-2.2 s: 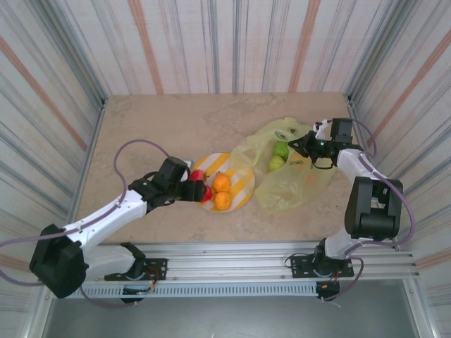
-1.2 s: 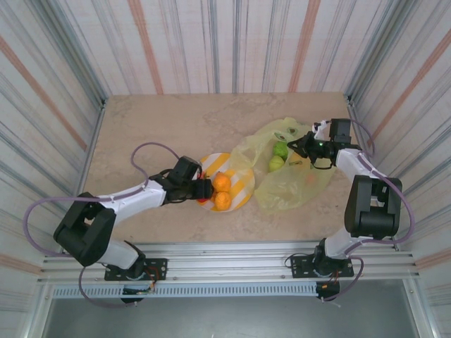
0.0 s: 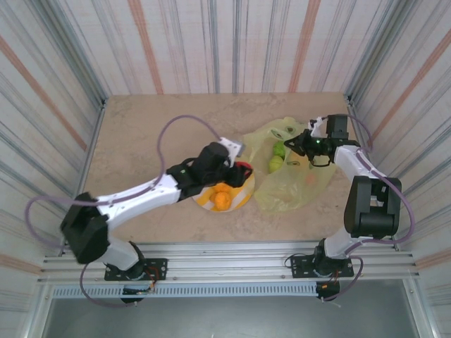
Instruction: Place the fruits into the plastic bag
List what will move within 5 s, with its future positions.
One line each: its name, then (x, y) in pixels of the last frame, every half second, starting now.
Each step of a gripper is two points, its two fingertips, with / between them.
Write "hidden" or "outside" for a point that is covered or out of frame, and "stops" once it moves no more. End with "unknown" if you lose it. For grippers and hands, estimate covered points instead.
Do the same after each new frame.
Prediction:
round red fruit: (243, 170) (266, 157) (268, 155) hidden (266, 154) stops
robot's left gripper: (237, 165)/(250, 171) (261, 153)/(273, 161) (260, 145)/(270, 154) (261, 143)/(274, 152) (259, 142)/(274, 152) (261, 146)/(273, 155) (199, 156)/(215, 162) (180, 177)/(201, 184) (182, 177)/(202, 186) (186, 170)/(204, 180) (191, 170)/(208, 178)

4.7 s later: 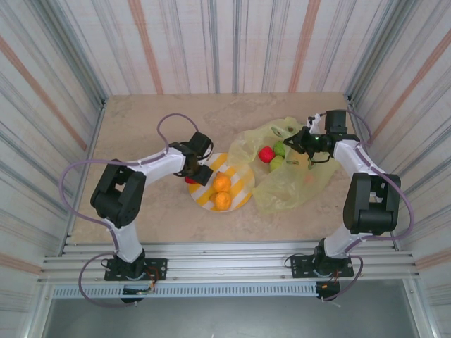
red-yellow fruit with green stem: (193, 177) (193, 178) (194, 178) (220, 169) (247, 160) (271, 151) (277, 147) stops
robot's left gripper: (188, 170)/(205, 179) (191, 170)/(208, 178) (191, 171)/(206, 178) (191, 171)/(204, 178) (221, 158)/(234, 166) (268, 151)/(279, 159) (269, 140)/(280, 148) (272, 134)/(285, 144) (269, 137)/(284, 148) (270, 140)/(282, 150) (268, 154)/(278, 166)

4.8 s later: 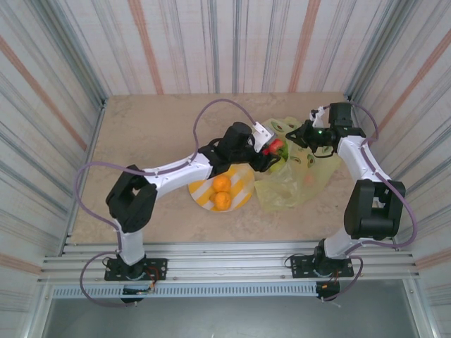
round orange: (222, 201) (222, 201) hidden hidden hidden hidden hidden (246, 172) (271, 153) (278, 156) (277, 161)
robot's left gripper: (268, 147)/(279, 158) (252, 168)/(261, 181) (210, 193)/(229, 201) (210, 196)/(231, 205) (209, 196)/(230, 206) (211, 197)/(230, 206) (210, 196)/(228, 206) (238, 167)/(255, 177) (264, 152)/(279, 162) (273, 154)/(287, 163) (280, 153)/(294, 164)

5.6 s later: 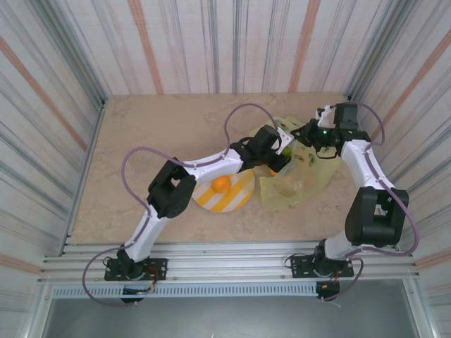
round orange: (277, 168) (277, 175) (278, 182) stops
orange with pointed top: (221, 182) (221, 182) (221, 182) (221, 182) (221, 182) hidden hidden (257, 161) (276, 154) (283, 152) (289, 168)
robot's left gripper: (279, 153)/(295, 165) (274, 154)/(289, 167) (261, 157)/(273, 171) (225, 163)/(244, 177) (214, 173)/(234, 184) (214, 177)/(231, 186) (216, 175)/(231, 184) (248, 159)/(261, 168) (272, 152)/(284, 161) (278, 150)/(292, 159) (279, 150)/(295, 159)

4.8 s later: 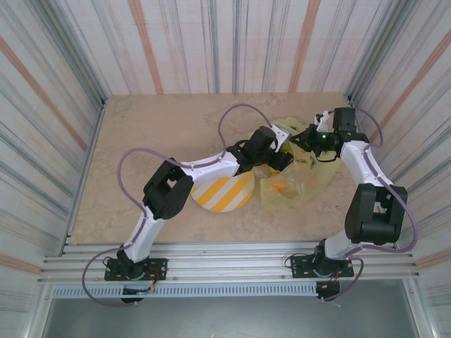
round red fruit: hidden (267, 154) (267, 154) (267, 154) (267, 154) (268, 154) (275, 155) (275, 151) (263, 152) (256, 155) (256, 155)
red-yellow fruit with green stem: hidden hidden (273, 144) (273, 144) (273, 144) (273, 143) (273, 141) (271, 138) (264, 136) (261, 138) (262, 141)
round orange: (278, 183) (279, 183) (278, 183) (278, 183) (278, 183) (279, 184) (282, 191) (279, 187) (263, 182) (254, 182) (253, 183)
orange with pointed top: (284, 154) (297, 189) (297, 187) (297, 187) (297, 187) (296, 187) (291, 186) (286, 180) (277, 181) (272, 184) (271, 184)
translucent yellow-green plastic bag: (288, 163) (288, 163) (288, 163) (287, 163) (287, 163) (287, 162) (286, 156) (285, 148) (275, 147) (269, 151) (269, 153)
light green fruit: (277, 164) (277, 164) (277, 164) (277, 164) (277, 164) (278, 165) (282, 173) (279, 170) (272, 165) (269, 164) (268, 165)
bumpy dark green fruit: (283, 149) (283, 149) (283, 149) (283, 149) (283, 149) (284, 149) (285, 150) (282, 148) (279, 142) stops
yellow-orange fruit: (300, 158) (300, 158) (300, 158) (300, 158) (300, 158) (299, 159) (298, 164) (293, 166) (285, 162) (283, 159) (283, 159)
robot's left gripper: (279, 150)/(294, 159) (279, 146)/(295, 156) (271, 147)/(285, 159) (237, 145)/(254, 156) (229, 160)/(244, 166) (242, 164)/(243, 164) (267, 142)/(267, 142) (264, 124)/(264, 124) (251, 122)/(252, 122) (226, 139)/(242, 142) (224, 160)/(237, 161)
robot's right gripper: (290, 139)/(291, 139) (290, 139)/(291, 139) (291, 139)/(291, 139) (291, 139)/(291, 139) (291, 139)/(291, 139) (291, 139)/(291, 139) (310, 128)/(310, 128) (323, 121)/(323, 122) (311, 127)/(311, 127) (308, 127)/(308, 127) (306, 128)/(306, 128)

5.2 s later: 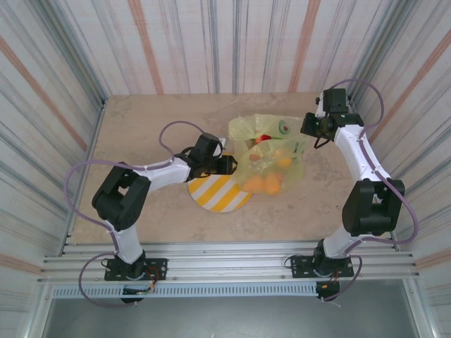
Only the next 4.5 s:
round red fruit: (256, 155) (257, 154) (257, 154) (258, 154) (259, 152) (264, 150) (278, 145) (285, 144) (271, 143) (271, 143)
red-yellow fruit with green stem: (262, 142) (263, 142) (262, 141) (263, 142) (262, 142) (264, 140) (273, 136) (280, 135) (266, 131) (266, 131)
round orange: (253, 183) (253, 183) (253, 183) (253, 183) (257, 184) (262, 179) (274, 171) (283, 174) (270, 172) (270, 172)
orange with pointed top: (271, 184) (271, 184) (271, 184) (271, 184) (274, 184) (276, 182) (284, 176) (298, 172) (276, 174) (276, 174)
translucent yellow-green plastic bag: (268, 154) (269, 154) (269, 153) (269, 154) (271, 154) (275, 149) (284, 137) (288, 135) (277, 136) (276, 135)
bumpy dark green fruit: (278, 144) (278, 144) (278, 142) (278, 143) (279, 144) (282, 143) (289, 143) hidden (285, 137) (285, 137)
yellow-orange fruit: (283, 159) (283, 159) (283, 159) (283, 159) (284, 159) (286, 158) (292, 156) (301, 157) (280, 146) (280, 146)
robot's left gripper: (227, 166)/(238, 166) (240, 165)/(242, 165) (233, 158)/(243, 157) (228, 173)/(241, 172) (243, 180)/(252, 178) (248, 171)/(249, 171) (268, 137)/(268, 137) (266, 132)/(266, 132) (257, 144)/(258, 144) (252, 143)/(260, 144)
robot's right gripper: (306, 128)/(306, 128) (306, 128)/(306, 128) (308, 126)/(308, 126) (306, 128)/(306, 128) (307, 128)/(307, 128) (309, 128)/(309, 128) (318, 110)/(318, 110) (312, 106)/(312, 106) (302, 116)/(302, 116) (301, 114)/(302, 114)

